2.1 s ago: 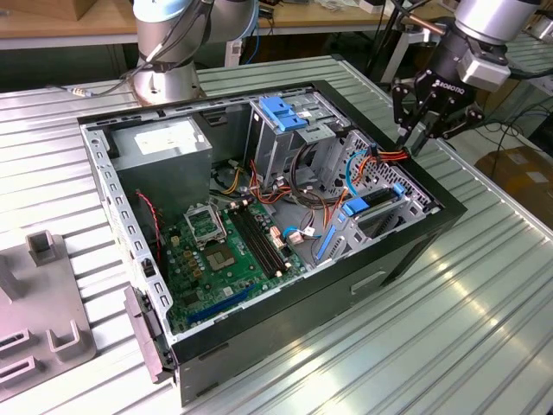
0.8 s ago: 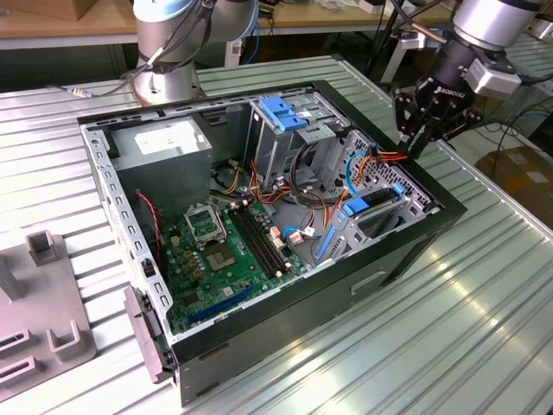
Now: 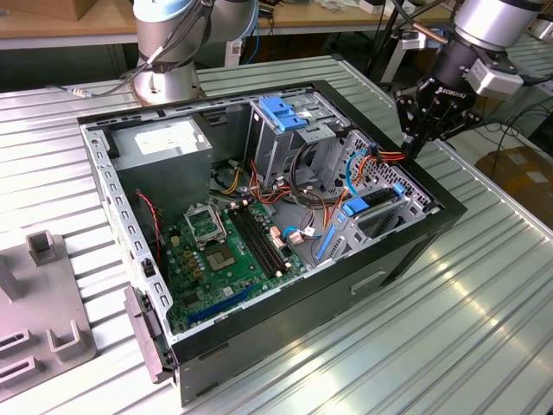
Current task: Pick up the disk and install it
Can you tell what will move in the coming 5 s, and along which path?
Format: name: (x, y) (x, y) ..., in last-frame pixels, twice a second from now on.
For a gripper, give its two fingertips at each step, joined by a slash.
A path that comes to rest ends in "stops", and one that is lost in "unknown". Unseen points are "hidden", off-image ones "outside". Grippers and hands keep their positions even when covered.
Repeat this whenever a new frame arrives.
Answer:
black power connector with orange wires: (408, 156) (404, 156) (401, 156) (399, 158) (397, 158) stops
gripper: (406, 150)/(411, 151) (404, 150)/(408, 150) (399, 151)/(403, 152) (397, 152)/(401, 153) stops

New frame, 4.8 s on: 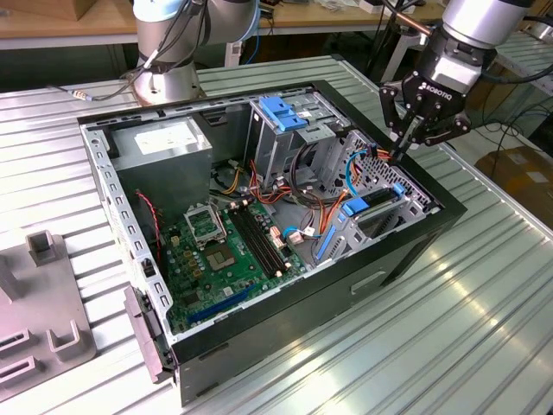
black power connector with orange wires: (393, 160) (393, 160) (392, 160) (391, 160) (390, 161) (387, 162) (383, 163) (380, 164) (379, 164) stops
gripper: (394, 151)/(398, 153) (394, 151)/(398, 154) (393, 152)/(398, 154) (393, 152)/(397, 154) (392, 153)/(396, 155) (389, 154)/(392, 157) (384, 156)/(388, 158) (383, 157)/(387, 159) (382, 157)/(385, 160) (381, 158)/(385, 161) (382, 162)/(385, 165)

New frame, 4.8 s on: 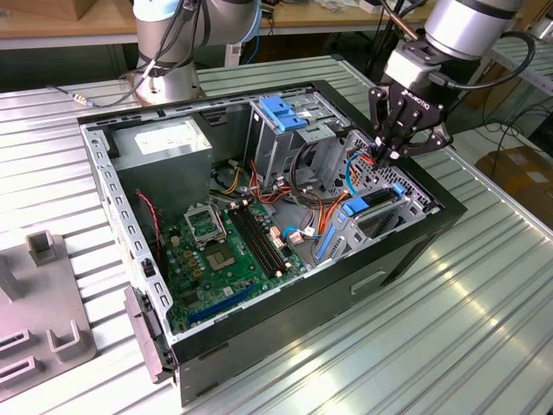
black power connector with orange wires: (377, 167) (377, 168) (378, 169) (378, 171) (379, 172) (380, 172) (381, 173) (381, 175) (381, 176) stops
gripper: (381, 159)/(384, 162) (383, 163)/(387, 166) (383, 164)/(387, 167) (384, 163)/(387, 167) (384, 163)/(387, 166) (386, 165)/(389, 168) (386, 166)/(389, 169) (386, 166)/(390, 169) (386, 166)/(390, 169) (386, 170)/(389, 173) (385, 172)/(389, 175)

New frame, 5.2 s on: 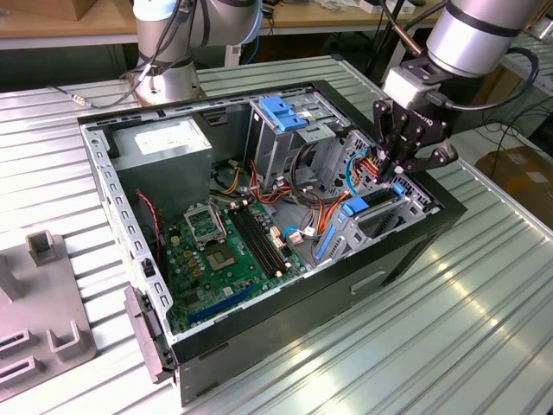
gripper: (386, 173)/(389, 176) (387, 176)/(390, 179) (387, 178)/(391, 182) (388, 180)/(391, 183) (388, 181)/(391, 184) stops

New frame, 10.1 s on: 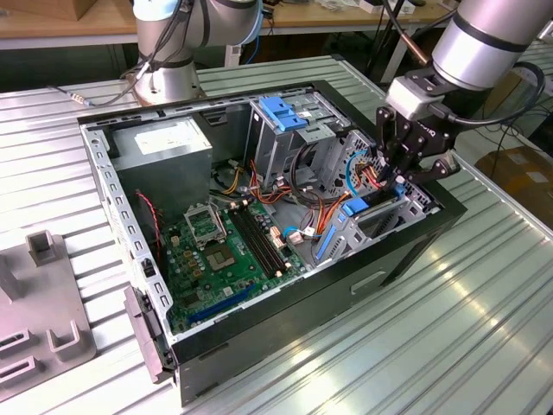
gripper: (385, 178)/(391, 185) (388, 181)/(388, 182) (389, 181)/(389, 181) (389, 181)/(389, 181) (389, 180)/(389, 180) (389, 180)/(390, 180) (391, 177)/(391, 177) (395, 171)/(395, 171) (392, 171)/(392, 171) (389, 160)/(389, 160) (387, 152)/(387, 152)

